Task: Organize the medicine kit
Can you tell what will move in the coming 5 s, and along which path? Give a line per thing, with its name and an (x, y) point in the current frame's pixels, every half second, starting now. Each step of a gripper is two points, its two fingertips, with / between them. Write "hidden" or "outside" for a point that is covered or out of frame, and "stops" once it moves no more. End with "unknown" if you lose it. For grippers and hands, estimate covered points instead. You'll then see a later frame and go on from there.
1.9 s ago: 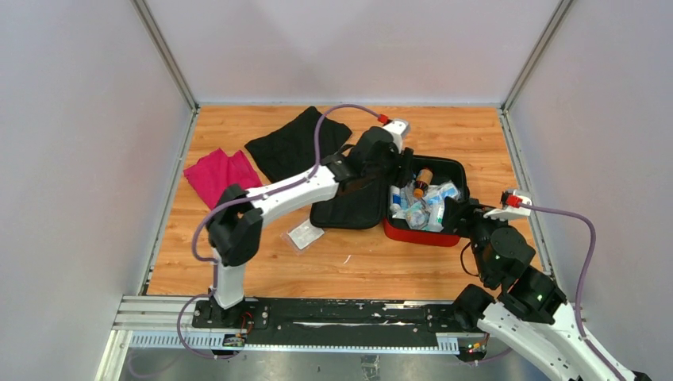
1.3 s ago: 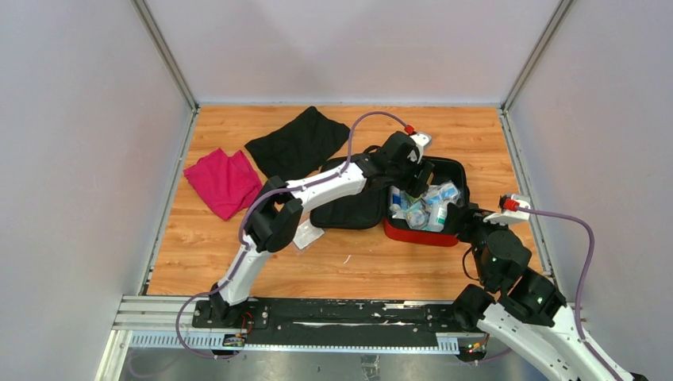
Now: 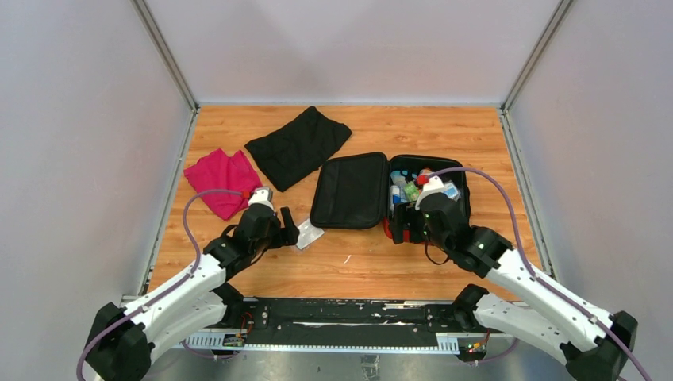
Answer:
clear packet of white gauze: (305, 235) (306, 235) (310, 233) (308, 234) (308, 234) (308, 234) (309, 234) (303, 234) (288, 228) (280, 228) (276, 232)
robot's left gripper: (275, 233)/(298, 230) (282, 239)/(300, 234) (290, 234)/(293, 234) (282, 221)/(282, 221) (278, 227)/(295, 226) (290, 218)/(306, 222) (300, 224)/(306, 226) (294, 232)/(294, 232) (273, 222)/(274, 222) (268, 228)/(268, 227) (263, 233)/(263, 233)
robot's right gripper: (390, 225)/(416, 220) (385, 229)/(410, 224) (385, 228)/(410, 224) (386, 230)/(411, 225) (385, 229)/(410, 224) (385, 230)/(410, 225) (385, 232)/(411, 227) (386, 232)/(411, 227) (383, 234)/(408, 228) (353, 228)/(376, 214) (320, 196)/(344, 191)

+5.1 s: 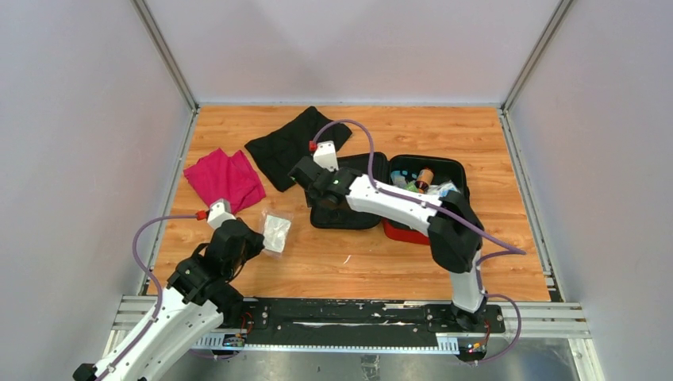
clear packet of white gauze: (276, 233) (271, 235) (270, 235) (271, 232) (273, 222) (280, 210) (292, 196) (301, 189) (309, 187) (316, 186) (318, 186)
robot's left gripper: (261, 235)/(261, 235) (257, 238)/(257, 238) (256, 238)/(256, 238) (256, 238)/(256, 238) (255, 231)/(255, 231) (266, 206)/(266, 206) (279, 198)/(279, 198) (289, 189)/(289, 189) (300, 187)/(300, 187) (304, 189)/(304, 189) (307, 190)/(307, 190)
robot's right gripper: (318, 196)/(342, 191) (326, 199)/(344, 194) (330, 199)/(340, 195) (335, 196)/(336, 196) (337, 191)/(337, 191) stops

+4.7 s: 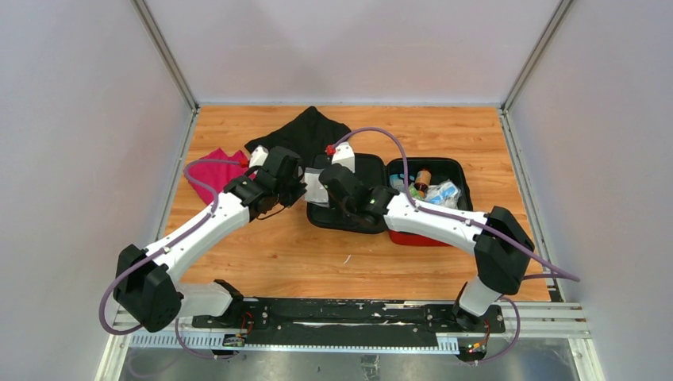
clear packet of white gauze: (317, 186) (319, 186) (322, 185) (322, 188) (323, 191) (328, 189) (334, 185) (334, 186) (336, 186) (337, 186) hidden
robot's left gripper: (304, 189)/(304, 189) (310, 190)/(310, 190) (319, 187)/(319, 187) (320, 193)/(320, 193) (317, 197)/(317, 196) (322, 191)/(322, 191) (323, 188)/(329, 184) (310, 181)/(317, 176) (317, 183)/(320, 181) (321, 186)/(322, 186) (332, 190)/(333, 189)

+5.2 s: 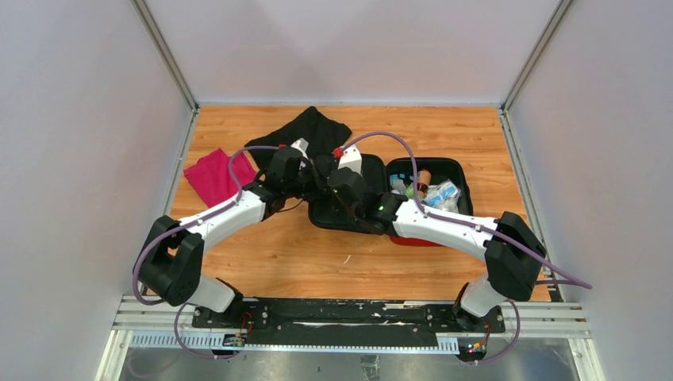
red first aid case: (390, 198) (390, 198) (393, 196) (395, 195) (398, 193) (401, 192) (402, 192) (395, 193) (380, 204) (374, 211) (373, 212)
robot's left gripper: (336, 190)/(337, 189) (336, 188)/(337, 188) (291, 180)/(295, 178) (310, 206)/(317, 203) (335, 184)/(342, 182) (344, 189)/(351, 187) (346, 190)/(353, 189) (348, 186)/(356, 185) (348, 184)/(356, 183) (323, 188)/(336, 189) (307, 221)/(323, 223)
robot's right gripper: (335, 189)/(335, 189) (336, 189)/(336, 189) (338, 188)/(338, 188) (344, 181)/(344, 181) (359, 169)/(371, 169) (441, 166)/(457, 173) (478, 192)/(492, 202) (450, 187)/(460, 195) (416, 200)/(426, 206) (423, 192)/(436, 199) (422, 198)/(435, 204)

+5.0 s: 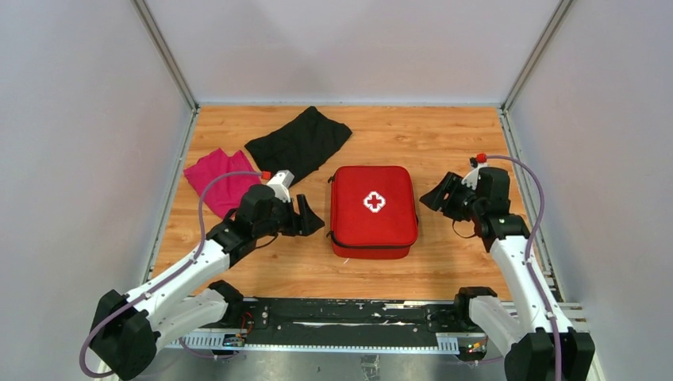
red first aid case: (373, 212) (373, 212) (373, 214) (373, 218) (358, 219) (352, 221) (351, 221) (352, 221) (355, 216) (349, 212) (348, 212)
robot's left gripper: (307, 221)/(324, 223) (328, 250)/(344, 256) (336, 256)/(355, 261) (312, 241)/(332, 239) (309, 190)/(328, 186) (306, 174)/(326, 172) (288, 206)/(307, 205) (306, 255)/(323, 256) (305, 238)/(323, 238) (287, 202)/(306, 200) (289, 199)/(307, 196)
robot's right gripper: (421, 198)/(434, 204) (400, 156)/(413, 159) (379, 167)/(390, 166) (398, 185)/(409, 185) (388, 242)/(400, 240) (386, 236)/(401, 234) (406, 212)/(423, 214) (391, 182)/(407, 183) (389, 192)/(402, 192) (389, 228)/(401, 227) (393, 236)/(409, 231)

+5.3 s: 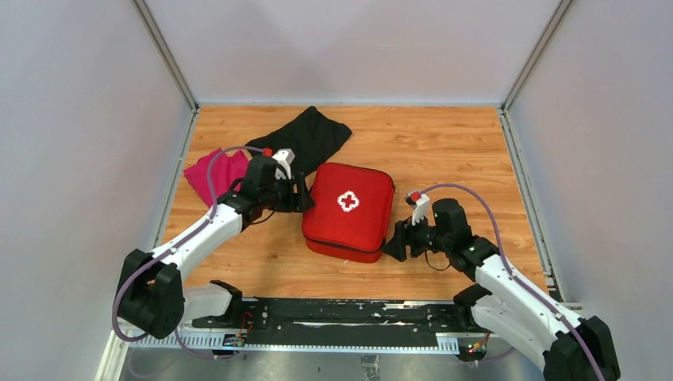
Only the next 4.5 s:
robot's left gripper: (298, 202)/(315, 203) (306, 190)/(324, 194) (306, 191)/(323, 195) (304, 190)/(322, 194) (306, 191)/(325, 195) stops
robot's right gripper: (383, 249)/(395, 241) (376, 257)/(390, 242) (375, 251)/(390, 235) (371, 244)/(386, 230) (374, 245)/(391, 229) (383, 247)/(401, 232) (381, 243)/(398, 230) (381, 239)/(395, 229) (382, 231)/(386, 228) (386, 228)/(386, 228)

